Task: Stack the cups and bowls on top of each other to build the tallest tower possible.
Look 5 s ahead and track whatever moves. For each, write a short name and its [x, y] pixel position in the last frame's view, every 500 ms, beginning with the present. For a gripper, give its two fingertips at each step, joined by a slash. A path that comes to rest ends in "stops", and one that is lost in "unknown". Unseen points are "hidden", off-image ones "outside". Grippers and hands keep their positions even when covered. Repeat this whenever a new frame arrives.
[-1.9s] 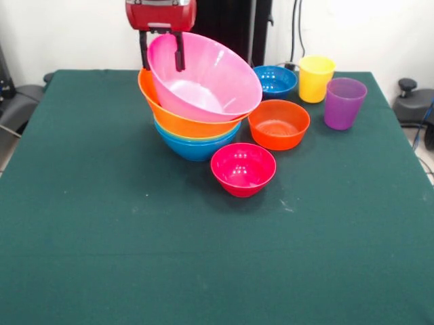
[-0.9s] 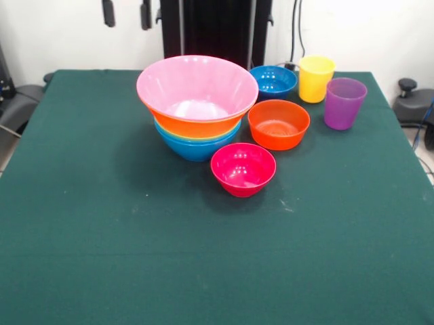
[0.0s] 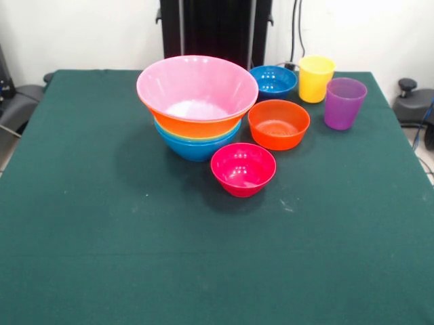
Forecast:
gripper: outside outside outside outside outside outside outside [324, 4]/[293, 5] [343, 27]/[312, 27] [326, 41]/[295, 41] [310, 43]/[281, 43]

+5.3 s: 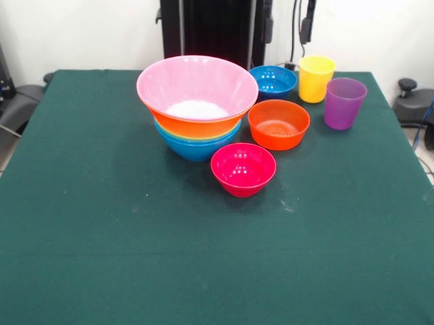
gripper: [303, 43]/[274, 42] [298, 36]/[270, 35] [295, 34]/[267, 33] [293, 35]/[265, 34] [287, 37]/[260, 36] [280, 39]/[253, 37] [275, 43]/[250, 41] [274, 47]/[250, 45] [270, 47]/[248, 44] [271, 59]/[250, 56] [273, 67]/[252, 66]

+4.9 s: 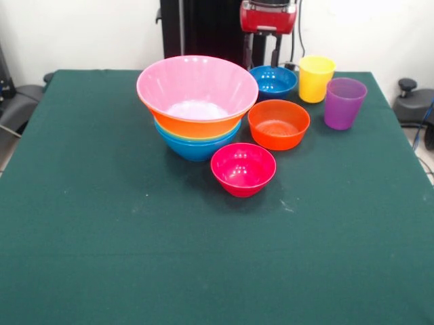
gripper: [273, 66]/[252, 64] [266, 66]/[247, 64] [262, 64]/[243, 61] [264, 67]/[245, 64] [266, 69]/[248, 68] [265, 69]/[248, 67] [267, 70]/[250, 68] [276, 74]/[257, 71] [277, 74]/[258, 71] [274, 76]/[256, 73] [270, 78]/[253, 75]

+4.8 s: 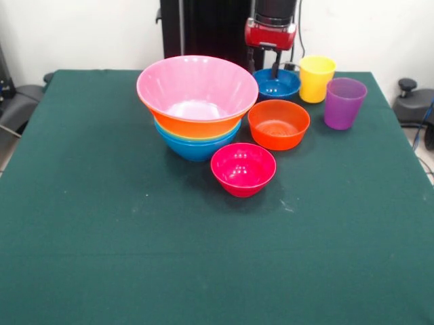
small blue bowl: [275, 85] [273, 82] [274, 82] [275, 84] [276, 85] [278, 85] [278, 85] [278, 85] [279, 85] [286, 83] [286, 83]
yellow cup: [316, 79] [316, 79] [316, 79] [316, 79] [316, 79] [318, 80] [318, 80] [318, 80] [325, 79] [350, 72] [346, 67]
gripper: [272, 78]/[254, 75] [269, 78]/[252, 75] [269, 78]/[252, 75] [270, 79]/[252, 76] [272, 80]/[254, 77] [274, 80]/[256, 77] [274, 80]/[256, 78] [273, 84]/[255, 81] [269, 86]/[261, 85] stops

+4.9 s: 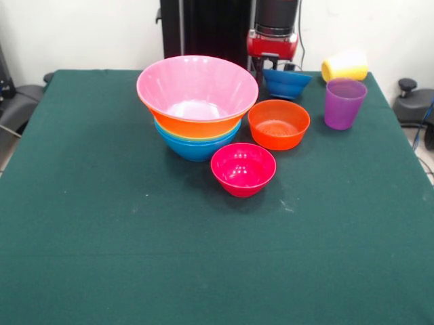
small blue bowl: [286, 83] [287, 84] [286, 70] [284, 37] [276, 19] [255, 16] [225, 20] [214, 29] [211, 42] [214, 57] [222, 69]
gripper: [269, 87]/[264, 86] [268, 87]/[268, 87] [268, 66]/[268, 66] [263, 27]/[263, 27] [259, 13]/[259, 13] [232, 9]/[232, 9] [201, 12]/[201, 12] [193, 21]/[193, 21] [188, 38]/[188, 38] [192, 54]/[192, 54] [201, 66]/[201, 66]

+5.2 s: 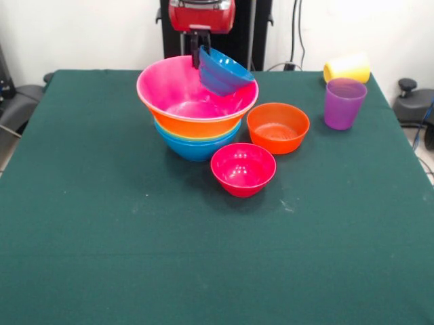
small blue bowl: [224, 72] [220, 77] [219, 78] [214, 95] [214, 100] stops
gripper: [203, 68]/[203, 68] [200, 73]/[200, 73] [200, 73]/[200, 73] [201, 76]/[199, 76] [211, 78]/[190, 76] [210, 76]/[188, 75] [215, 64]/[192, 62] [217, 65]/[192, 63] [231, 84]/[204, 82] [275, 88]/[247, 88] [314, 93]/[284, 94]

